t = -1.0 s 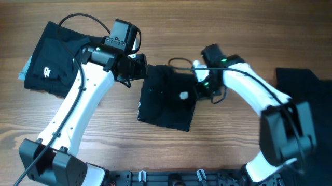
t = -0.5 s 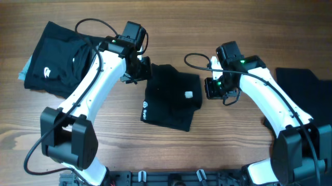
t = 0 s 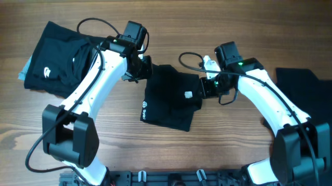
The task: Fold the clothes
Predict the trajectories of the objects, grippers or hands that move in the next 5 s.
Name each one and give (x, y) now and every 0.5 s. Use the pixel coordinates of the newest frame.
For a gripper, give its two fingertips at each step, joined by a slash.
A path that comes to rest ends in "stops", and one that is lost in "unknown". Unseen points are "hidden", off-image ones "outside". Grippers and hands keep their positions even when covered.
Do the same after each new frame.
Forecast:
folded black polo shirt: (171, 98) (170, 98) (170, 98) (171, 99) (139, 81) (83, 51) (70, 49) stops
robot's left gripper: (141, 76)/(149, 74) (137, 79)/(153, 76) (138, 88)/(154, 84) (160, 94)/(166, 91) (151, 87)/(152, 86) (79, 36)/(80, 36) (46, 64)/(54, 52) (14, 57)/(37, 46) (45, 106)/(85, 105) (38, 114)/(80, 111) (39, 114)/(80, 111)
robot's right gripper: (199, 93)/(203, 92) (197, 114)/(201, 113) (197, 113)/(201, 112) (196, 113)/(201, 112) (198, 98)/(204, 97) (201, 83)/(207, 82) (201, 84)/(208, 84) (199, 73)/(207, 73) (222, 65)/(253, 59) (222, 65)/(251, 61) (226, 65)/(260, 52)

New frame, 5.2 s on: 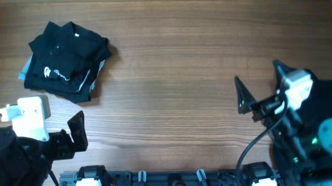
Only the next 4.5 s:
robot's left gripper: (39, 114)/(80, 111) (39, 114)/(80, 111) (38, 114)/(80, 111) (38, 114)/(80, 111) (34, 105)/(77, 102) (60, 90)/(95, 89) (77, 95)/(106, 95) (87, 99)/(114, 99) stops
robot's right gripper: (242, 71)/(279, 60) (230, 94)/(259, 87) (226, 95)/(250, 89) (224, 96)/(248, 92) stops

